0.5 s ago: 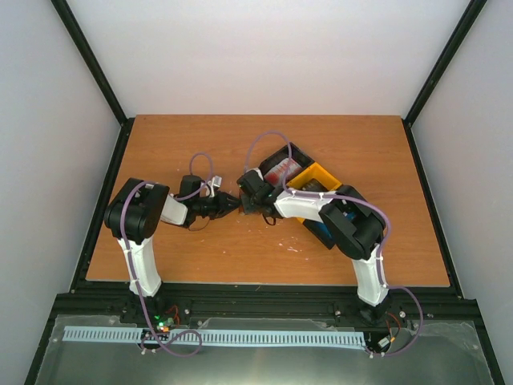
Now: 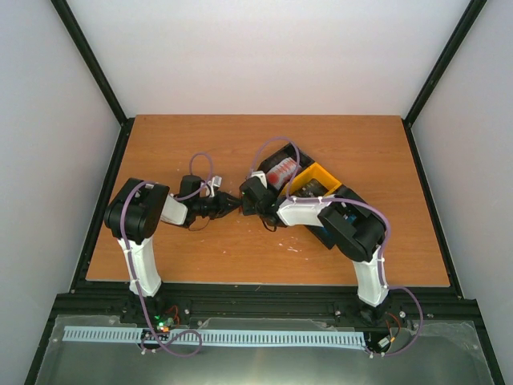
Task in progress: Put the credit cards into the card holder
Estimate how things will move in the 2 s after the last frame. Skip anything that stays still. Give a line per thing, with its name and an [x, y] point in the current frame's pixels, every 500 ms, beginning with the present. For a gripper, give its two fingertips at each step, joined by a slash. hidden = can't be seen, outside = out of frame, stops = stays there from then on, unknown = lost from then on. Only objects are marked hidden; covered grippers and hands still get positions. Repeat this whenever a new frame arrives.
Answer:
robot's left gripper: [236, 209]/[239, 206] [232, 206]/[237, 202] [200, 201]/[216, 193] [160, 183]/[186, 178] [142, 183]/[171, 181]
robot's right gripper: [250, 200]/[251, 200] [253, 200]/[264, 199] [293, 187]/[315, 189] [349, 200]/[384, 209] [371, 208]/[406, 219]

